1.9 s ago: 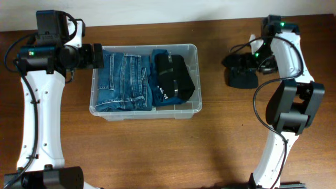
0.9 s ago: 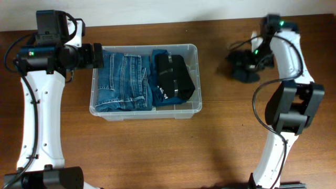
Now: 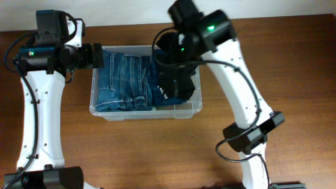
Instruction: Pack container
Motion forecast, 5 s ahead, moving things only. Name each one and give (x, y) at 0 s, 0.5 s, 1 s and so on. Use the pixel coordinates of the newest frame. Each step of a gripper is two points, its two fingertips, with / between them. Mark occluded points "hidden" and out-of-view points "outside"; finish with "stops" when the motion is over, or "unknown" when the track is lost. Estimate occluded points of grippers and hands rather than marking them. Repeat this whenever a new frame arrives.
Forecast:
black folded garment: (172, 50) (173, 66) (174, 64) stops
robot's left gripper: (71, 57)/(101, 55) (72, 58)/(101, 56) (72, 58)/(101, 56) (72, 58)/(101, 56) (72, 58)/(101, 56) (72, 58)/(101, 56) (72, 58)/(101, 56) (72, 58)/(101, 56) (72, 58)/(101, 56) (38, 65)/(79, 63) (42, 78)/(82, 75)
robot's right gripper: (182, 64)/(182, 64) (177, 83)/(188, 82) (168, 68)/(181, 65) (170, 72)/(172, 71) (166, 64)/(177, 61) (220, 31)/(247, 33) (251, 30)/(279, 36) stops

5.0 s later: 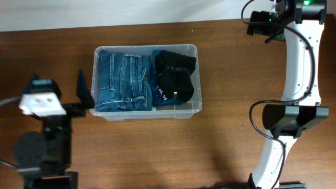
robot's left gripper: (42, 78)/(82, 75) (64, 113)/(98, 110) (71, 119)/(102, 116) (79, 124)/(108, 122) stops
robot's right gripper: (251, 30)/(279, 36) (251, 30)/(279, 36) (251, 30)/(279, 36) (251, 30)/(279, 36) (251, 30)/(279, 36) (251, 30)/(279, 36) (251, 30)/(279, 36) outside/(297, 4) (252, 19)/(289, 18) (251, 71)/(286, 69) (244, 104)/(274, 101)

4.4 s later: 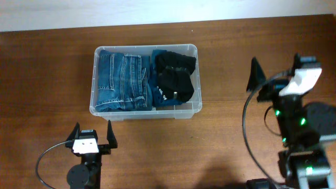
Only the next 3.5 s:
robot's right gripper: (253, 61)/(288, 59) (246, 101)/(277, 98) (237, 109)/(265, 106) (233, 113)/(260, 111) stops

